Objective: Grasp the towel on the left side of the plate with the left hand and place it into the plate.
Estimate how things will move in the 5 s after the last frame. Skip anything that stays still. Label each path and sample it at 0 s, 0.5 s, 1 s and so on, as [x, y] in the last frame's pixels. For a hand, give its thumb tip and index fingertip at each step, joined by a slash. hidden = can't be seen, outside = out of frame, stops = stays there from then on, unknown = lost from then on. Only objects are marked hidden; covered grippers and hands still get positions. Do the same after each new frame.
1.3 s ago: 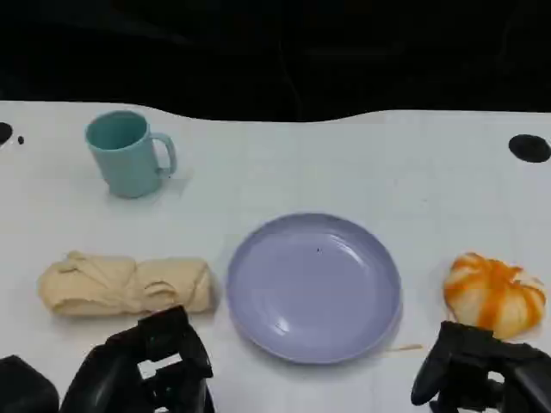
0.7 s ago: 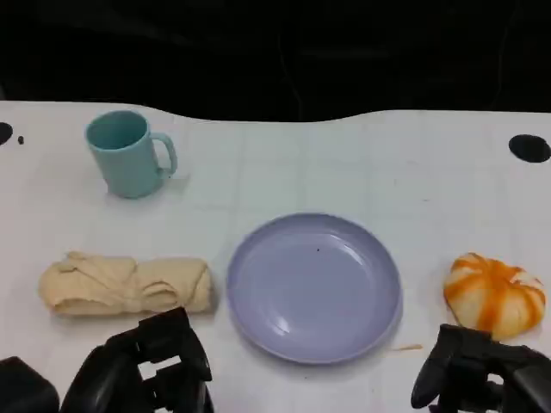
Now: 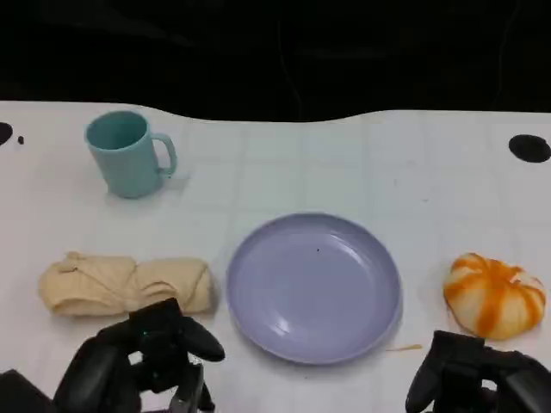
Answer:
rolled beige towel: [127, 286] [127, 286] [127, 286] [127, 286] [126, 285] [120, 279] [130, 251] [211, 226] [284, 229] [301, 249] [308, 269]
left black robot hand: [211, 408]/[221, 356] [225, 379]/[232, 281] [175, 353]/[201, 232] [156, 334]/[179, 242] [141, 317]/[161, 249] [143, 308]/[156, 242] [159, 283]/[165, 217] [237, 261]/[247, 195] [302, 264]/[320, 200] [302, 279]/[335, 211] [293, 293]/[343, 218]
right black robot hand: [432, 411]/[410, 410] [428, 411]/[405, 410] [428, 411]/[405, 407] [430, 411]/[405, 404] [430, 411]/[402, 402] [424, 411]/[396, 401] [419, 411]/[391, 400] [418, 411]/[390, 403] [415, 411]/[388, 405] stops

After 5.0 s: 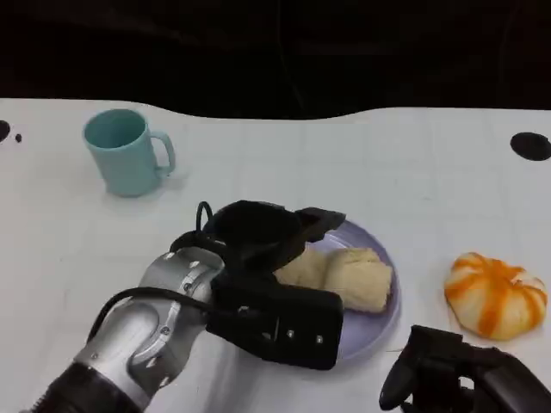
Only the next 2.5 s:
left black robot hand: [293, 293]/[343, 218] [269, 294]/[311, 191] [237, 304]/[267, 231] [205, 340]/[222, 287] [186, 386]/[189, 333] [189, 390]/[180, 330]
right black robot hand: [411, 411]/[384, 407] [412, 411]/[383, 399] [412, 411]/[384, 399] [413, 411]/[385, 398] [416, 411]/[388, 395] [418, 411]/[390, 395]

